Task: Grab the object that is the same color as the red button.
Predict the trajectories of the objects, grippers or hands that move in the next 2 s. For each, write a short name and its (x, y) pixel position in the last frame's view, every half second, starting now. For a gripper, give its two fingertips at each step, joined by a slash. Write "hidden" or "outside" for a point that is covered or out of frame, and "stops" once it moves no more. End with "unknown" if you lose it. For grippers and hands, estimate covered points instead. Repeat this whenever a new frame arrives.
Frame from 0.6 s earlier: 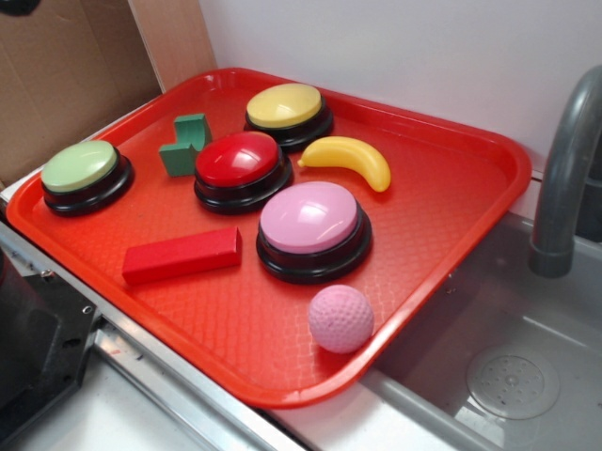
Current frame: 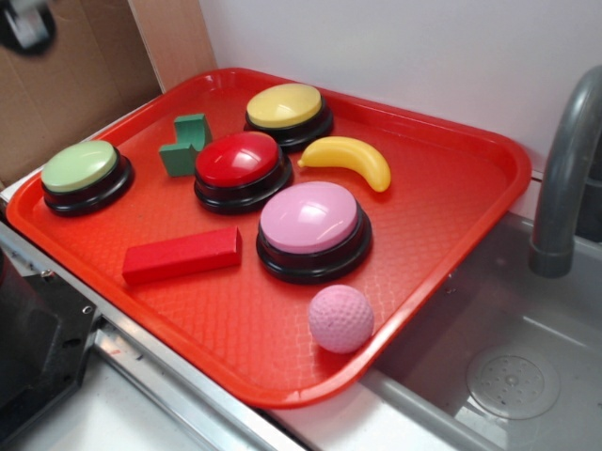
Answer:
robot's right gripper: (8, 26)/(51, 51) (122, 130)/(144, 176) (176, 204)/(188, 253) (184, 242)/(198, 290) (182, 246)/(196, 278)

